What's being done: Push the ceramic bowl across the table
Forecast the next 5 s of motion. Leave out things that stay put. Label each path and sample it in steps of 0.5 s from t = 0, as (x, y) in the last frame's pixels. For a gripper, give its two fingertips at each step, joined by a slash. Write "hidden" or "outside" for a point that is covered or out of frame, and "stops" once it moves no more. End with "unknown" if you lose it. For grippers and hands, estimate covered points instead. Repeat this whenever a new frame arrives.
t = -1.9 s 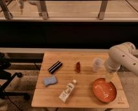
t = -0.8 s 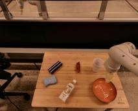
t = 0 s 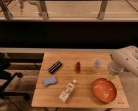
robot's right gripper: (108, 79)/(106, 67) (111, 75)/(111, 74) (113, 77)/(113, 75) (116, 80)/(116, 77) (117, 84)/(116, 78) (116, 82)/(116, 79) (116, 84)/(116, 79) (116, 84)/(115, 80) (115, 85)/(115, 80) (115, 86)/(115, 80) (114, 87)/(114, 81)

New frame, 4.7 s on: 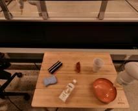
robot's right gripper: (115, 86)/(115, 80) (114, 87)/(115, 81) (114, 87)/(114, 81) (113, 88)/(114, 80) (113, 88)/(113, 80) (112, 88)/(113, 80) (112, 86)/(113, 81) (111, 85)/(112, 81) (111, 84)/(112, 81) (110, 85)/(111, 81) (110, 84)/(110, 81)

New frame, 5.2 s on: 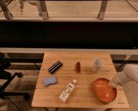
robot's right gripper: (109, 84)/(110, 81) (109, 84)/(109, 81) (110, 84)/(110, 81) (107, 85)/(108, 80) (107, 81)/(107, 80) (106, 82)/(107, 79) (106, 81)/(107, 79) (108, 80)/(109, 78) (105, 81)/(107, 75) (103, 82)/(106, 75) (103, 81)/(105, 74)

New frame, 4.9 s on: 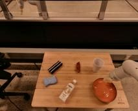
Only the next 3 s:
robot's right gripper: (103, 81)/(105, 75) (104, 79)/(106, 74) (106, 77)/(107, 76) (104, 80)/(107, 73) (105, 78)/(106, 75) (106, 79)/(107, 75) (104, 81)/(108, 72)

